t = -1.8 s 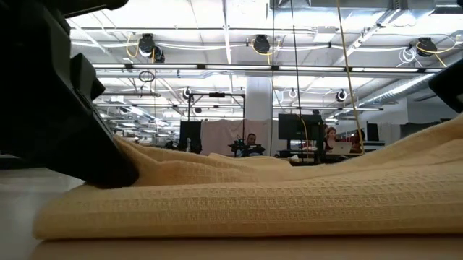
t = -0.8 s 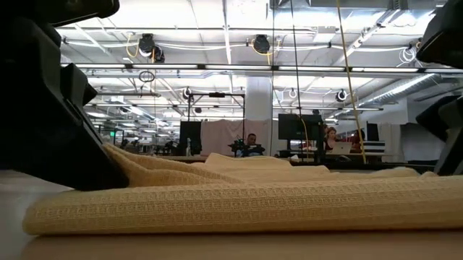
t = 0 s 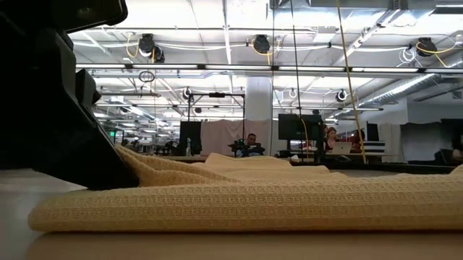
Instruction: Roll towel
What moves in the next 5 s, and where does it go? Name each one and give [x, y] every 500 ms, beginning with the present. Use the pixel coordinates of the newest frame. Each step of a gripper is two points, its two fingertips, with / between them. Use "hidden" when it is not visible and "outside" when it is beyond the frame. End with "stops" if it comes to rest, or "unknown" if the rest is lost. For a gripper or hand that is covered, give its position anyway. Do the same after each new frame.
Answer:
yellow waffle towel: [271, 196] [271, 196] [269, 195] [269, 195] [269, 196] [271, 181] [274, 168] [271, 151] [264, 123] [267, 172] [272, 199]
robot's left gripper: [134, 185]/[133, 187] [136, 183]/[135, 185] [132, 85]/[113, 53] [111, 146]/outside [124, 204]/[69, 259] [102, 208]/[99, 211] [130, 108]/[128, 106] [119, 153]/[117, 151] [10, 46]/outside [134, 161]/[132, 159] [134, 207]/[133, 206]
robot's right gripper: outside outside/[452, 193] outside/[446, 206] outside/[449, 209] outside/[455, 213] outside outside outside outside outside outside

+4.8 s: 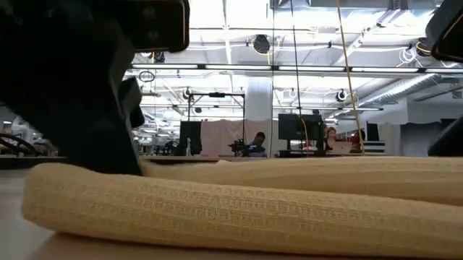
yellow waffle towel: [269, 202] [276, 194] [279, 191] [279, 190] [272, 187] [264, 181] [259, 149] [262, 150] [271, 188] [269, 192] [265, 197]
robot's left gripper: [134, 201]/[133, 200] [143, 202]/[143, 201] [149, 196]/[149, 195] [145, 197]/[145, 195] [137, 172]/[136, 170] [133, 123]/[116, 94] [121, 91]/[119, 87] [144, 83]/[143, 82] [173, 140]/[173, 138] [154, 163]/[154, 162] [147, 167]/[145, 162]

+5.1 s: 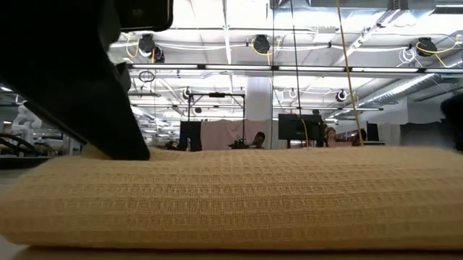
robot's left gripper: [145, 169]/[141, 160] [160, 56]/outside [129, 131]/outside [151, 163]/[58, 239] [145, 167]/[47, 242] [131, 214]/outside [125, 221]/outside [124, 223]/outside [124, 224]/outside [124, 225]/outside [126, 223]/outside

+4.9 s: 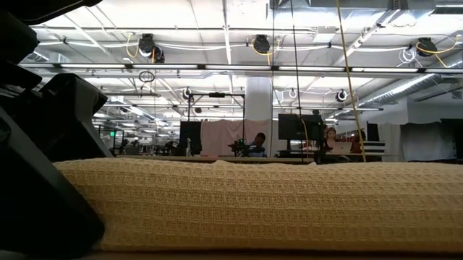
yellow waffle towel: [266, 206] [264, 202] [261, 204] [263, 197] [273, 176] [282, 155] [290, 160] [299, 166] [303, 176] [302, 181] [304, 180]
robot's left gripper: [126, 224]/outside [131, 193]/[90, 215] [78, 47]/outside [134, 135]/[45, 166] [125, 201]/[122, 203] [145, 102]/[144, 101] [135, 133]/[134, 132] [173, 130]/[172, 129] [168, 174]/[168, 173] [156, 185]/[155, 184] [172, 183]/[172, 182]
robot's right gripper: outside outside outside outside outside outside outside outside outside outside/[457, 171] [446, 99]/[408, 111]

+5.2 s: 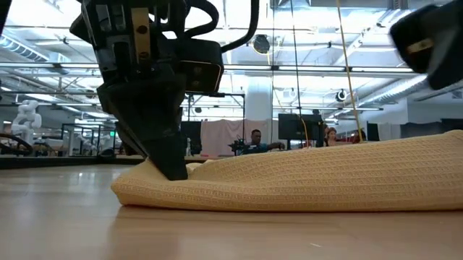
yellow waffle towel: [305, 180] [305, 180] [305, 180] [304, 179] [300, 177] [301, 181] [304, 183] [300, 182] [292, 181] [289, 179] [292, 177]
robot's left gripper: [177, 181]/[177, 181] [177, 183]/[177, 182] [177, 183]/[177, 182] [174, 187]/[174, 186] [176, 186]/[176, 185] [176, 186]/[176, 185] [178, 185]/[178, 185] [192, 174]/[193, 172] [204, 47]/[188, 8] [197, 138]/[167, 160] [205, 179]/[199, 202]
robot's right gripper: outside/[430, 86] outside/[414, 129] outside/[411, 125] outside/[418, 145] [447, 179]/[384, 148] outside/[391, 134] outside/[394, 162] [437, 211]/[403, 197] [412, 210]/[410, 209] [407, 210]/[404, 208] [406, 205]/[404, 204]

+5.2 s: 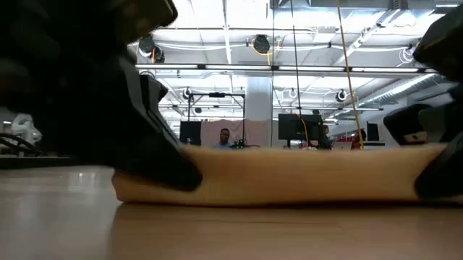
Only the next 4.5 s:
yellow waffle towel: [293, 176] [275, 173] [262, 135] [257, 147] [257, 202] [257, 201] [258, 198] [258, 197] [251, 196] [247, 189]
robot's left gripper: [197, 180]/[196, 182] [164, 38]/[162, 34] [144, 187]/[143, 186] [19, 104]/[12, 99] [105, 230]/[103, 229] [97, 236]/[96, 235] [106, 234]/[104, 232] [127, 226]/[126, 224] [156, 204]/[150, 191] [204, 103]/[190, 46]
robot's right gripper: [415, 192]/[412, 191] outside outside outside outside outside outside/[441, 50] outside/[418, 94] outside/[415, 170] outside/[424, 198]

